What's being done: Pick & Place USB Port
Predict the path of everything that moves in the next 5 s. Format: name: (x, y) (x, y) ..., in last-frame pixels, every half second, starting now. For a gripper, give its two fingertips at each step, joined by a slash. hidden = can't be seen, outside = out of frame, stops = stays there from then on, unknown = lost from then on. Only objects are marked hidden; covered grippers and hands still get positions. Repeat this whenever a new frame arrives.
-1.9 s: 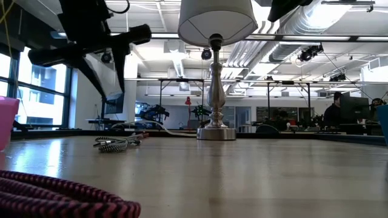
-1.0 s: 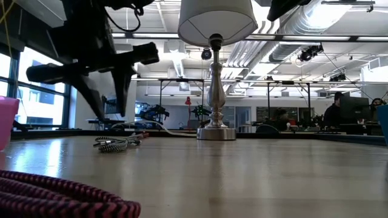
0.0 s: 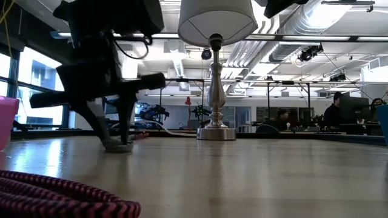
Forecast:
black-and-white braided USB cable: (118, 144) (120, 122) (81, 30) hidden hidden hidden hidden hidden hidden hidden hidden
robot's left gripper: (124, 143)/(110, 145) (119, 118)/(117, 118) (79, 37)/(77, 37) outside outside outside (59, 59)/(37, 59) (127, 84)/(117, 85) (137, 94)/(135, 94) (141, 99)/(143, 99) (141, 121)/(143, 121)
robot's right gripper: (271, 5)/(267, 17) outside/(271, 13) outside/(272, 10) outside/(270, 9) outside/(268, 8) outside/(267, 7) outside/(266, 7) outside/(266, 7) outside/(266, 7) (270, 17)/(264, 24) (270, 21)/(265, 28)

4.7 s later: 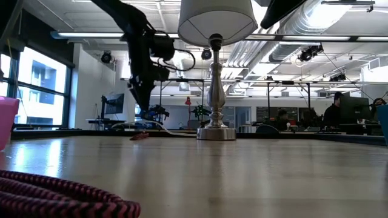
robot's left gripper: (143, 109)/(145, 109) (140, 124)/(142, 125) (140, 126)/(142, 126) (140, 126)/(141, 126) (139, 131)/(141, 131) (136, 138)/(137, 138) (124, 130)/(124, 130) (131, 101)/(131, 101) (143, 103)/(141, 103) (144, 110)/(139, 111) (133, 137)/(129, 137)
robot's right gripper: (270, 22)/(264, 28) (271, 21)/(265, 28) (273, 19)/(267, 26) (276, 15)/(269, 23) (275, 14)/(268, 22) (275, 13)/(268, 21) (274, 13)/(267, 21) (272, 14)/(266, 20) (272, 14)/(267, 21) (276, 11)/(270, 18) (283, 17)/(275, 23)

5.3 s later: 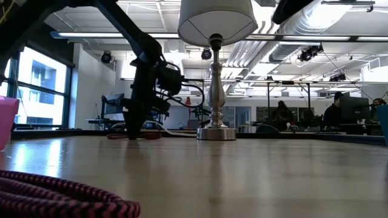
red USB cable: (135, 136) (135, 136) (135, 136) (135, 136) (135, 136) (135, 136) (133, 136) (131, 136) (119, 125) (101, 47) hidden
robot's left gripper: (131, 142)/(128, 142) (116, 136)/(116, 136) (129, 119)/(129, 119) (137, 118)/(134, 119) (140, 119)/(135, 120) (139, 128)/(134, 129) (139, 132)/(135, 133) (131, 141)/(130, 141) (118, 126)/(118, 126) (99, 53)/(99, 53) outside
robot's right gripper: (284, 17)/(276, 23) (292, 14)/(282, 21) (289, 19)/(280, 23) (291, 24)/(282, 27) (291, 25)/(282, 27) (291, 24)/(282, 27) (291, 24)/(282, 27) (292, 24)/(283, 27) (292, 23)/(284, 27) (291, 23)/(283, 26) (287, 22)/(280, 25)

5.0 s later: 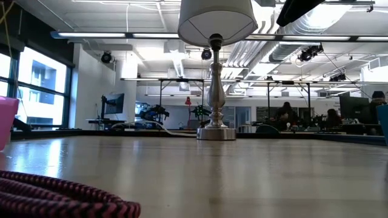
robot's left gripper: outside outside outside outside outside outside (91, 19)/(65, 17) (95, 42)/(69, 45) (58, 37)/(16, 29) (66, 36)/(20, 24) outside
robot's right gripper: (287, 22)/(280, 25) (279, 24)/(274, 26) (269, 27)/(265, 30) (269, 27)/(265, 30) (269, 27)/(266, 30) (271, 27)/(267, 30) (272, 27)/(268, 30) (272, 27)/(267, 30) (271, 26)/(267, 30) (270, 23)/(265, 28) (270, 23)/(265, 28)

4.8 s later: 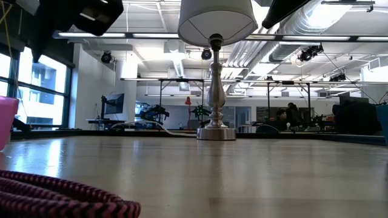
pink-and-black braided USB cable: (58, 197) (58, 197) (58, 197) (58, 197) (58, 197) (58, 197) (58, 197) (58, 198) (59, 198) (56, 198) (34, 101)
robot's left gripper: (35, 58)/outside (5, 91)/outside (36, 78)/outside (33, 79)/outside outside outside outside outside outside outside outside
robot's right gripper: (269, 23)/(265, 28) (270, 21)/(266, 27) (283, 13)/(275, 21) outside/(287, 7) outside/(291, 1) outside outside outside outside outside outside

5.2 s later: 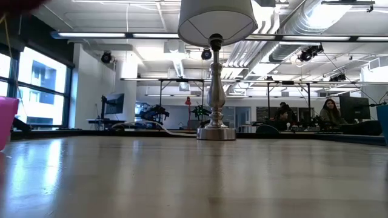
robot's left gripper: outside outside outside outside outside outside outside outside (114, 14)/(108, 20) (125, 28)/(125, 28) (127, 9)/(127, 9)
robot's right gripper: outside outside outside outside/(309, 13) outside outside outside outside outside outside outside

